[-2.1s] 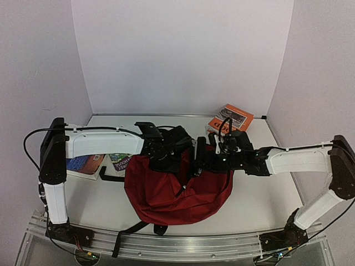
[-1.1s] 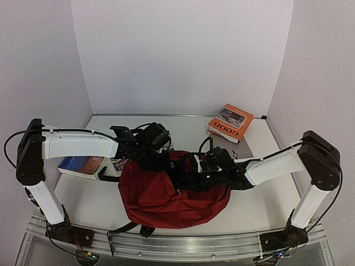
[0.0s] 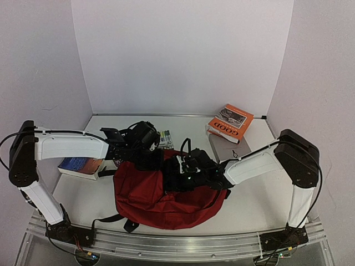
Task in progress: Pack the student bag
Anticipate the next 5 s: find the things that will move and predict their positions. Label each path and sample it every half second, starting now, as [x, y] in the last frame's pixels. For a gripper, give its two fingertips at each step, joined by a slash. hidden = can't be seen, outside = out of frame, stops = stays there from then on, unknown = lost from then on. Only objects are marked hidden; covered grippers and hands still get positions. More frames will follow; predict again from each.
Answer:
red backpack: [169, 189] [169, 189] [168, 188] [167, 189] [168, 189] [169, 188] [170, 188] [170, 187] [174, 184] stops
left gripper: [160, 170]/[161, 168] [158, 170]/[160, 168] [157, 168]/[159, 167] [157, 169]/[158, 167] [156, 170]/[157, 168] [154, 169]/[156, 167] [154, 169]/[156, 167] [155, 170]/[156, 168] [161, 166]/[164, 163] [164, 151]/[167, 147] [157, 133]/[162, 129]
right gripper: [166, 182]/[168, 186] [168, 175]/[169, 183] [164, 177]/[166, 184] [163, 177]/[164, 182] [163, 176]/[165, 182] [170, 171]/[175, 178] [177, 174]/[181, 179] [185, 176]/[187, 180] [190, 169]/[192, 175] [190, 161]/[194, 170] [188, 151]/[194, 161]

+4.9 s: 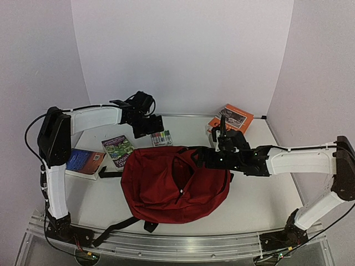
pack of colored markers: [161, 139] [161, 139] [161, 139] [161, 139] [161, 139] [162, 136] [164, 129] [165, 155] [166, 162] [172, 169] [175, 173]
left gripper: [161, 132]/[164, 129] [141, 136]/[152, 128] [144, 145]/[154, 138] [149, 144]/[157, 137] [150, 143]/[157, 137] [152, 136]/[159, 129] [156, 124]/[162, 117] [156, 150]/[164, 144] [152, 162]/[161, 157] [155, 171]/[161, 166] [158, 175]/[162, 171]
right gripper: [191, 156]/[197, 166] [177, 134]/[181, 141] [169, 136]/[174, 141] [164, 137]/[169, 142] [163, 139]/[168, 143] [164, 136]/[168, 140] [166, 132]/[169, 135] [167, 164]/[170, 166] [175, 164]/[178, 167] [183, 158]/[192, 166] [185, 162]/[196, 171]

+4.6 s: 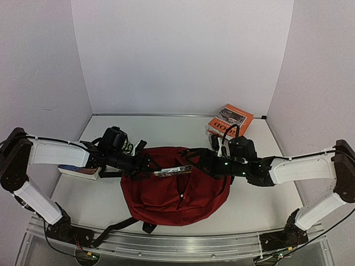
pack of colored markers: [173, 171] [175, 174] [177, 178] [177, 168] [176, 164] [176, 170] [187, 162] [215, 153] [221, 154] [222, 156] [211, 165]
left gripper: [155, 173]/[161, 168] [159, 176]/[163, 172] [163, 178]/[164, 176] [159, 166]/[160, 163] [156, 160]/[157, 157] [157, 164]/[158, 162] [166, 166]/[167, 163] [178, 178]/[182, 176] [181, 188]/[186, 187] [177, 192]/[183, 192] [174, 185]/[177, 184]
right gripper: [184, 157]/[195, 166] [185, 163]/[196, 172] [186, 170]/[197, 179] [190, 155]/[196, 161] [188, 150]/[191, 154] [179, 162]/[181, 165] [188, 158]/[190, 161] [215, 151]/[217, 154] [222, 152]/[225, 155] [222, 154]/[225, 156] [211, 162]/[214, 165]

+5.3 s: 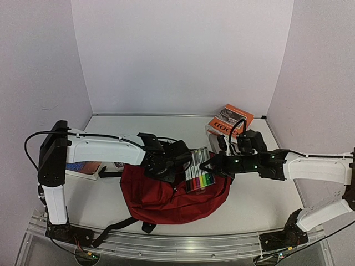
red backpack: [175, 186] [174, 186] [173, 187] [171, 186] [169, 185] [168, 184] [168, 183] [165, 184] [162, 185] stops
pack of colored markers: [199, 170] [186, 180] [180, 170] [174, 168] [169, 168] [168, 166] [167, 164] [163, 168] [158, 170] [157, 173] [158, 175]
left gripper: [172, 183]/[174, 181] [170, 185]/[172, 183] [166, 185]/[169, 183] [160, 181]/[162, 179] [155, 178]/[157, 176] [154, 176]/[156, 174] [154, 175]/[157, 173] [153, 175]/[155, 174] [149, 174]/[151, 173] [152, 165]/[156, 164] [154, 161]/[160, 160]
right gripper: [199, 166]/[202, 168] [187, 176]/[190, 178] [181, 166]/[183, 169] [174, 165]/[177, 168] [169, 165]/[172, 168] [168, 163]/[171, 166] [166, 161]/[169, 164] [161, 165]/[164, 168] [156, 167]/[159, 170] [155, 171]/[158, 173] [155, 172]/[158, 175]

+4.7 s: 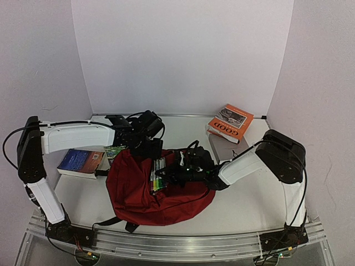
left gripper: [155, 160]/[160, 158] [154, 162]/[159, 162] [154, 165]/[159, 165] [156, 164]/[161, 163] [159, 162]/[162, 161] [157, 161]/[160, 159] [154, 160]/[157, 159] [153, 160]/[155, 158] [152, 160]/[154, 158] stops
right gripper: [155, 172]/[158, 175] [155, 172]/[158, 175] [155, 172]/[158, 175] [155, 172]/[157, 175] [154, 172]/[156, 175] [155, 169]/[159, 174] [155, 166]/[161, 173] [159, 170]/[163, 176] [156, 173]/[158, 176] [158, 168]/[160, 172] [166, 167]/[170, 171]

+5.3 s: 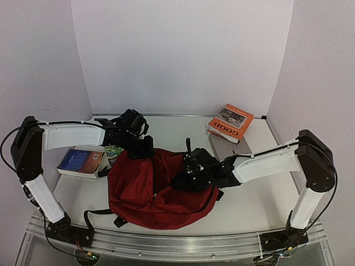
red backpack: [163, 188] [164, 186] [169, 180] [170, 178] [170, 178] [170, 178] [170, 178] [170, 178] [168, 179] [167, 179] [165, 181]
left gripper: [150, 158]/[152, 157] [152, 156]/[154, 155] [164, 176]/[170, 172] [170, 189]/[177, 185] [173, 195]/[178, 193] [174, 195]/[177, 194] [171, 189]/[174, 188] [169, 186]/[171, 185] [167, 183]/[169, 181] [165, 179]/[167, 177] [163, 176]/[166, 174]
right gripper: [170, 182]/[174, 187] [177, 179]/[179, 182] [182, 168]/[184, 171] [185, 163]/[188, 166] [189, 159]/[193, 165] [190, 160]/[196, 166] [187, 165]/[194, 173] [177, 180]/[185, 190] [173, 182]/[180, 189] [173, 182]/[177, 187] [172, 183]/[176, 187]

